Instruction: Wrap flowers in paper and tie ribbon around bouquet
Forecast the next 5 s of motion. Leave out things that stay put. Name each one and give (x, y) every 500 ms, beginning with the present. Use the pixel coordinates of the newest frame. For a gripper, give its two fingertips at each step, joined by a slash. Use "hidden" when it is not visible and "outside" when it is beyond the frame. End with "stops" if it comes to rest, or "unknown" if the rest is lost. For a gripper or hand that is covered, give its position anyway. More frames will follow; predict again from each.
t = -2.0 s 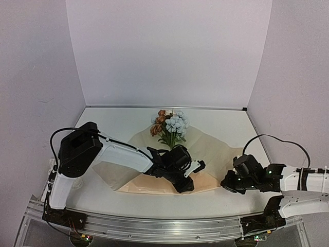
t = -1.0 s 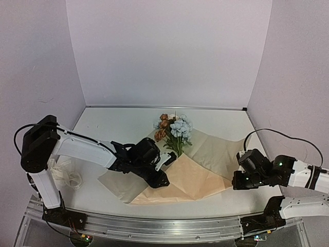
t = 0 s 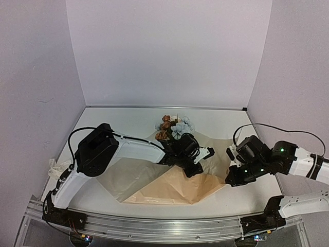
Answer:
peach wrapping paper: (170, 168) (168, 169) (167, 170) (167, 171) (165, 172) (163, 173) (161, 174) (160, 174) stops
left gripper: (203, 171)/(200, 173) (205, 169)/(202, 171) (205, 165)/(203, 167) (193, 164)/(191, 166) (176, 178)/(174, 181) (159, 193)/(157, 195) (154, 190)/(152, 193) (156, 172)/(155, 175) (160, 157)/(159, 160) (161, 158)/(160, 161) (158, 160)/(157, 162)
right gripper: (225, 181)/(227, 184) (223, 178)/(225, 181) (224, 177)/(226, 181) (224, 177)/(226, 180) (209, 179)/(211, 182) (194, 181)/(196, 184) (182, 184)/(183, 187) (175, 186)/(176, 188) (168, 187)/(170, 190) (167, 187)/(168, 189) (172, 187)/(174, 190)

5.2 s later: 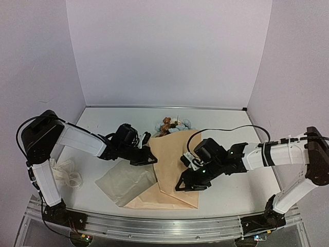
left gripper: (157, 160)/(156, 163) (155, 160)/(153, 163) (153, 162)/(152, 164) (158, 171)/(156, 173) (162, 181)/(161, 183) (167, 191)/(165, 193) (168, 192)/(166, 194) (168, 192)/(166, 195) (168, 192)/(166, 195) (167, 191)/(165, 193) (160, 190)/(158, 193)
right gripper: (175, 188)/(177, 191) (184, 195)/(185, 198) (188, 199)/(190, 202) (188, 196)/(189, 199) (187, 193)/(189, 195) (186, 189)/(188, 192) (188, 175)/(190, 178) (192, 160)/(194, 163) (196, 146)/(197, 149) (201, 135)/(203, 139) (195, 146)/(197, 150)

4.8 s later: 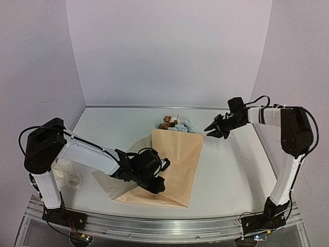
left gripper: (165, 189)/(163, 191) (154, 192)/(152, 195) (144, 195)/(142, 198) (130, 197)/(128, 200) (117, 198)/(114, 201) (113, 195)/(110, 198) (115, 193)/(113, 196) (116, 194)/(114, 197) (118, 190)/(116, 194) (120, 186)/(119, 190) (122, 181)/(121, 185)
right gripper: (204, 130)/(207, 135) (184, 165)/(187, 168) (168, 192)/(171, 195) (165, 193)/(168, 195) (162, 193)/(165, 195) (158, 190)/(161, 193) (153, 188)/(156, 190) (150, 188)/(153, 190) (149, 188)/(152, 190) stops

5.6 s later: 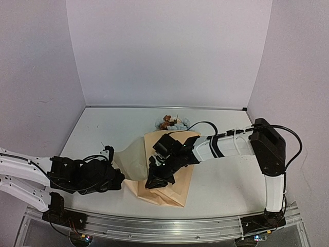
peach wrapping paper: (160, 166) (161, 166) (162, 166) (165, 165) (168, 166) (171, 166) stops
left gripper: (124, 175)/(123, 180) (128, 175)/(127, 179) (132, 174)/(130, 178) (146, 174)/(144, 177) (160, 177)/(158, 181) (176, 184)/(174, 188) (182, 184)/(180, 188) (182, 184)/(180, 187) (179, 184)/(177, 187) (175, 183)/(173, 186) (170, 186)/(169, 189)
right gripper: (145, 186)/(149, 189) (148, 195)/(151, 197) (151, 202)/(153, 204) (164, 196)/(166, 198) (176, 189)/(178, 191) (190, 179)/(192, 181) (190, 171)/(192, 174) (186, 167)/(189, 170) (185, 165)/(188, 168) (185, 163)/(188, 166) (186, 163)/(187, 165)

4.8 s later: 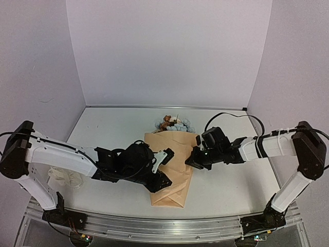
left gripper: (172, 182)/(170, 185) (167, 194)/(166, 197) (166, 200)/(164, 203) (165, 201)/(163, 204) (163, 201)/(162, 203) (161, 198)/(159, 201) (161, 198)/(159, 200) (161, 198)/(159, 201) (161, 199)/(159, 202) stops
right gripper: (185, 162)/(187, 164) (186, 164)/(188, 167) (184, 169)/(185, 171) (183, 179)/(185, 181) (187, 183)/(189, 186) (190, 180)/(192, 183) (181, 182)/(182, 185) (173, 188)/(174, 191) (175, 193)/(177, 195) (173, 192)/(175, 194) (167, 195)/(169, 197)

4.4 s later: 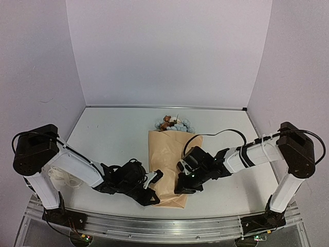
artificial flower bunch: (173, 142) (173, 142) (173, 142) (173, 142) (173, 142) (174, 142) (179, 142) stops
left gripper: (160, 201)/(158, 203) (160, 201)/(158, 203) (160, 201)/(158, 203) (160, 201)/(159, 203) (160, 201)/(159, 203) (160, 199)/(159, 202) (158, 187)/(157, 190) (158, 180)/(156, 183) (162, 191)/(160, 193) (164, 177)/(163, 179) (164, 169)/(163, 172)
right gripper: (174, 191)/(176, 194) (167, 195)/(169, 197) (178, 193)/(180, 196) (175, 193)/(177, 195) (172, 193)/(173, 195) (169, 192)/(170, 195) (168, 192)/(170, 195) (169, 192)/(171, 195) (178, 195)/(179, 197) stops

